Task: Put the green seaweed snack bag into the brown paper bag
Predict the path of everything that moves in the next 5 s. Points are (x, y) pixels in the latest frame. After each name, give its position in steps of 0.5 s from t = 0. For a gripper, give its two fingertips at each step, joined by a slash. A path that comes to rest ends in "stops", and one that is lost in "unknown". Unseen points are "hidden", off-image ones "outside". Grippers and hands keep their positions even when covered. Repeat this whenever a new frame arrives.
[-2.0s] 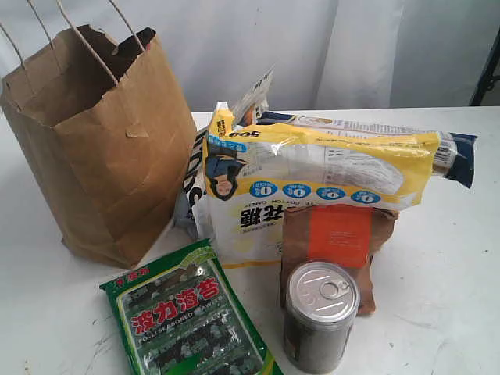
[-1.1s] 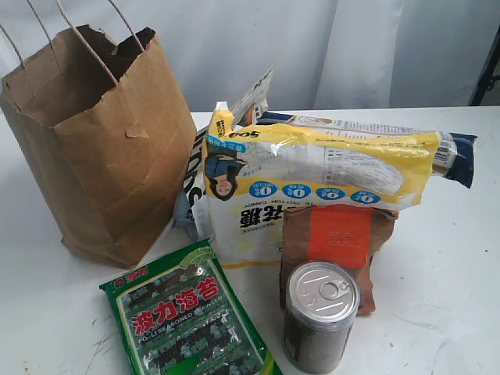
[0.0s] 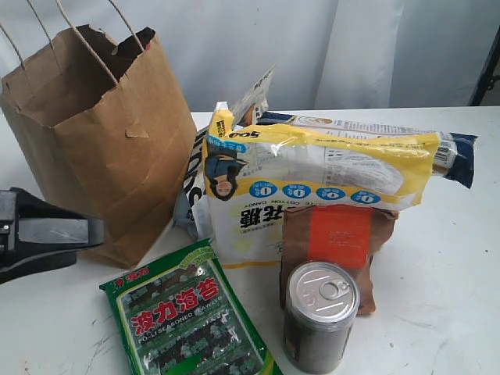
green seaweed snack bag: (191, 334) (191, 334) (191, 334) (191, 334) (211, 331) (218, 329) (221, 328) (220, 322) (203, 310) (182, 287) (156, 247)
yellow and white cotton candy bag: (308, 187) (308, 187) (308, 187) (308, 187) (327, 187) (342, 188) (355, 191) (365, 192) stops
black robot gripper: (102, 231)/(76, 257) (114, 270)/(64, 314) (128, 295)/(80, 345) (156, 296)/(113, 347) (197, 300)/(154, 345) (197, 308)/(165, 339) (185, 316)/(168, 331) (176, 313)/(170, 318) (158, 294)/(152, 299) (132, 265)/(126, 271) (95, 223)/(89, 230)

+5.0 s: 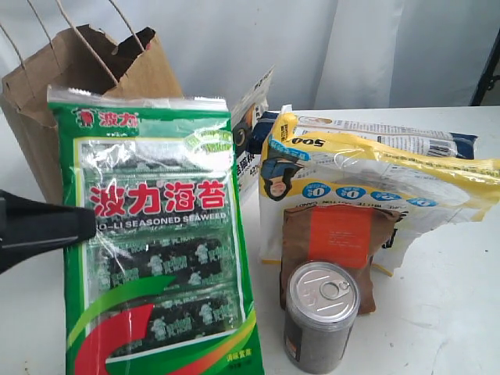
green seaweed snack bag: (156, 247) (102, 130) (39, 30) hidden hidden hidden (27, 0) (30, 0) (91, 98) (119, 125) (122, 128)

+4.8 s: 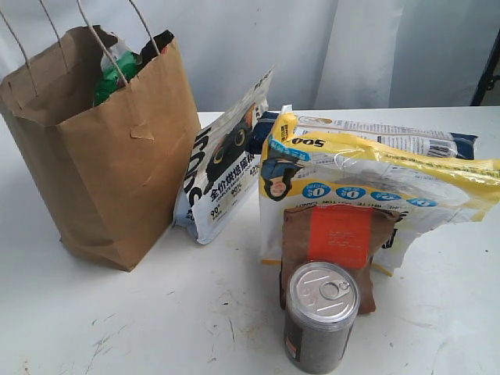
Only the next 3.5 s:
green seaweed snack bag: (119, 127) (127, 129) (127, 132) stops

